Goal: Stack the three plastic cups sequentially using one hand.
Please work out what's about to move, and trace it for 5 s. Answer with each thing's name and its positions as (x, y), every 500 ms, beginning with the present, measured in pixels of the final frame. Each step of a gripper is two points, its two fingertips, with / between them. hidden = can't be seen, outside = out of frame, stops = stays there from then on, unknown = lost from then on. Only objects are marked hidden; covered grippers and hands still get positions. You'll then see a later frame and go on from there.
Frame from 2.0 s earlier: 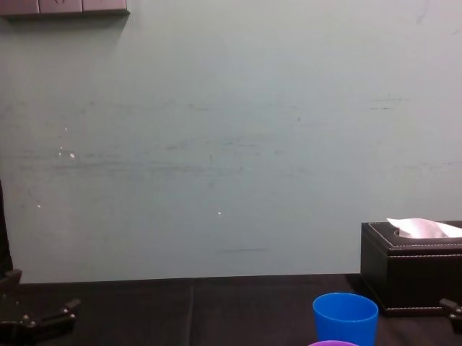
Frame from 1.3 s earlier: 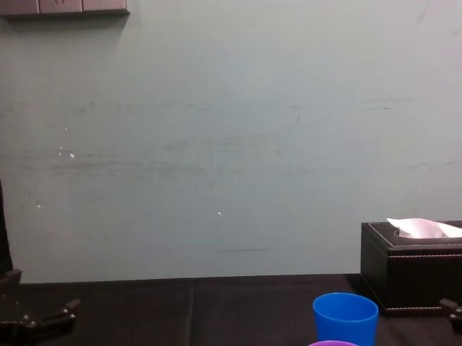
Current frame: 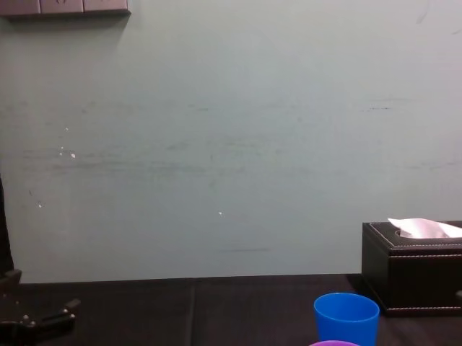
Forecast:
yellow plastic cup: hidden hidden hidden hidden hidden hidden hidden hidden hidden (443, 326) (413, 299)

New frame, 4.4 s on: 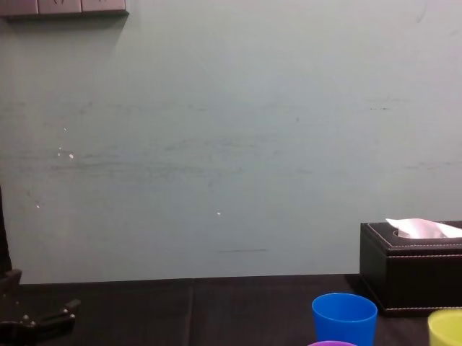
yellow plastic cup: (449, 332) (419, 305) (388, 278) (358, 251) (355, 257) (352, 270) (351, 279) (350, 289) (347, 311) (345, 323) (345, 323)
right gripper: outside outside outside (341, 247)/(360, 234) (337, 253)/(357, 240) (335, 268)/(355, 253) (334, 277)/(354, 262) (333, 283)/(354, 268) (333, 284)/(361, 265) (342, 283)/(374, 261) (354, 281)/(386, 259)

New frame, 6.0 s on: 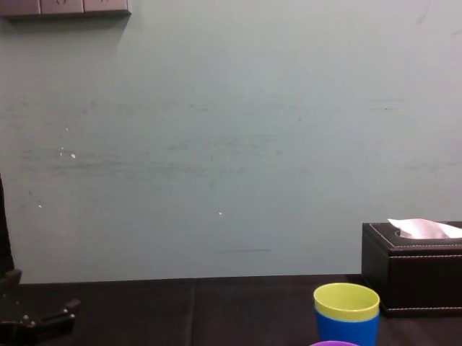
purple plastic cup: (334, 344) (334, 344) (334, 344) (334, 344) (334, 344) (332, 343) (334, 341) (337, 298) (337, 235) (339, 234) (341, 250)
right gripper: outside outside outside outside outside outside outside (314, 285)/(338, 269) (315, 229)/(337, 216) (317, 228)/(339, 215) (320, 244)/(342, 231)

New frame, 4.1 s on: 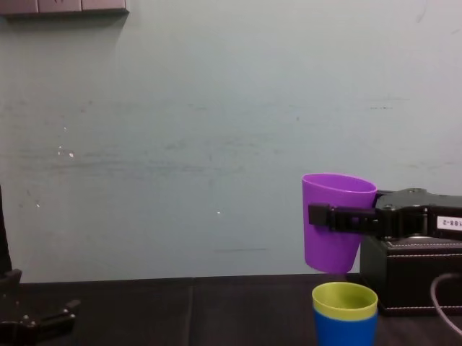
purple plastic cup: (336, 222) (339, 237) (342, 253) (344, 268) (345, 291) (345, 314) stops
right gripper: (315, 215)/(337, 203) (318, 231)/(340, 218) (321, 247)/(342, 234) (323, 263)/(345, 249) (331, 257)/(359, 240) (339, 250)/(373, 231) (357, 251)/(403, 235) (376, 252)/(433, 238) (388, 251)/(453, 239) stops

